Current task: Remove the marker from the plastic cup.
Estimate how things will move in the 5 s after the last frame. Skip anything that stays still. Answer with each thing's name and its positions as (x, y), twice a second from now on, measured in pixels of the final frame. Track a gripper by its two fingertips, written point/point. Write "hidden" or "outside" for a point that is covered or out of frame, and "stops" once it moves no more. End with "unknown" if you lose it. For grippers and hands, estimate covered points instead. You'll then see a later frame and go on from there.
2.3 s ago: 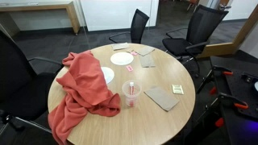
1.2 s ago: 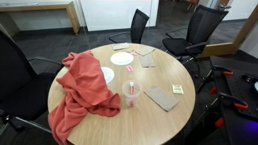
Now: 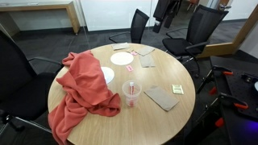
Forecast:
gripper: (165, 27)/(155, 31) (163, 35)/(153, 41) (165, 42)/(152, 47) (166, 57)/(149, 64) (160, 64)/(141, 70) (159, 65)/(140, 71) (155, 69)/(136, 76) (147, 75)/(130, 81) (141, 79)/(129, 85) (137, 82)/(127, 86) (135, 83)/(127, 87)

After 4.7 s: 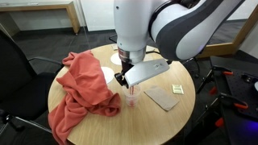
red and white marker: (131, 94) (131, 94) (131, 94) (131, 94) (132, 94) (132, 93) (131, 90) (129, 86) (129, 76) (131, 61) (133, 52)
gripper: (136, 83)/(127, 87) (135, 84)/(127, 88) (135, 85)/(127, 88) (133, 85)/(125, 88) (134, 85)/(126, 88) (134, 85)/(127, 88) (132, 86)/(129, 88) (130, 85)/(127, 87) (128, 73)/(125, 75) (132, 54)/(128, 55) (136, 44)/(132, 43)

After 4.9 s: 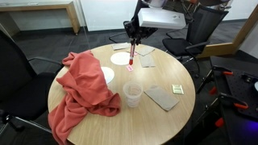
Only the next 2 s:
red and white marker: (133, 51) (135, 56) (138, 62) (137, 69) (137, 74)
gripper: (135, 44)/(132, 44) (139, 50)/(135, 50) (141, 58)/(138, 57) (141, 66)/(138, 65) (141, 71)/(138, 69)

